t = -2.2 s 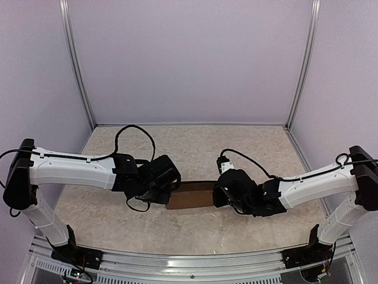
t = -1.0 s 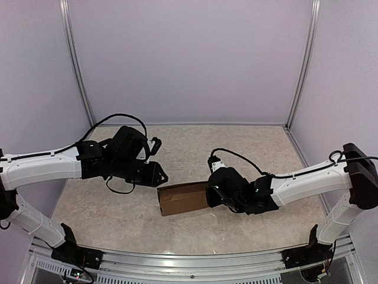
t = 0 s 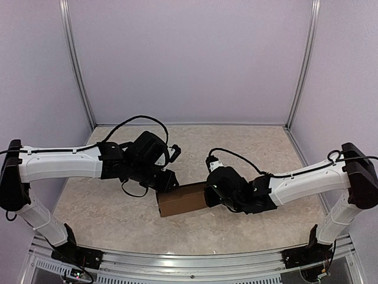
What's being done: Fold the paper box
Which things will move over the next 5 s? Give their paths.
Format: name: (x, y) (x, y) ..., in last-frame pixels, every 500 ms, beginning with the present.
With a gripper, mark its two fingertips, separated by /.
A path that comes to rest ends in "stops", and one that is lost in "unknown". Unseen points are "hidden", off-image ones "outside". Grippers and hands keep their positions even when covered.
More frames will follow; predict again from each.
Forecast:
robot's left gripper: (174, 185)/(178, 186) (175, 189)/(178, 190) (176, 189)/(178, 190) (178, 190)/(180, 191) (178, 191)/(180, 192) (176, 190)/(179, 191) (165, 184)/(167, 184) (163, 192)/(163, 192) stops
robot's right gripper: (207, 187)/(208, 187) (204, 189)/(211, 186) (196, 199)/(210, 191) (199, 177)/(204, 174) (193, 181)/(194, 181) (193, 184)/(193, 184) (193, 184)/(193, 184) (193, 184)/(193, 184) (202, 172)/(202, 172) (207, 180)/(207, 180) (207, 180)/(207, 180)

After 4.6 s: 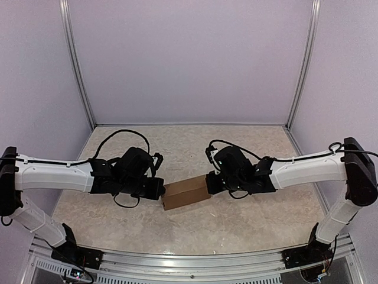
brown cardboard box: (186, 192) (184, 193) (184, 193) (184, 193) (183, 191) (181, 190) (182, 191) (181, 191) (178, 190) (178, 189) (183, 189)
robot's left gripper: (164, 191)/(164, 191) (160, 191)/(161, 191) (147, 159)/(147, 159) (151, 164)/(151, 164) (162, 180)/(162, 180) (173, 190)/(173, 190) (170, 190)/(170, 190) (169, 188)/(169, 188) (170, 189)/(170, 189) (170, 189)/(170, 189) (174, 186)/(174, 186)
robot's right gripper: (207, 180)/(207, 180) (206, 177)/(206, 177) (206, 186)/(206, 186) (208, 196)/(208, 196) (200, 187)/(201, 187) (193, 181)/(193, 181) (199, 191)/(199, 191) (192, 198)/(192, 198) (182, 197)/(182, 197) (184, 195)/(184, 195) (199, 191)/(199, 191)

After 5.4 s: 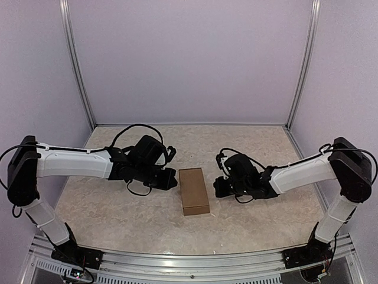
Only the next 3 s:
robot's left gripper: (176, 184)/(176, 184) (168, 177)/(170, 177) (134, 152)/(155, 154) (111, 135)/(136, 135) (89, 124)/(113, 121) (72, 130)/(95, 125) (60, 126)/(82, 119)
robot's right gripper: (215, 185)/(215, 185) (224, 175)/(227, 175) (225, 172)/(248, 166) (238, 154)/(264, 150) (263, 130)/(290, 130) (280, 126)/(303, 130) (279, 126)/(301, 128)

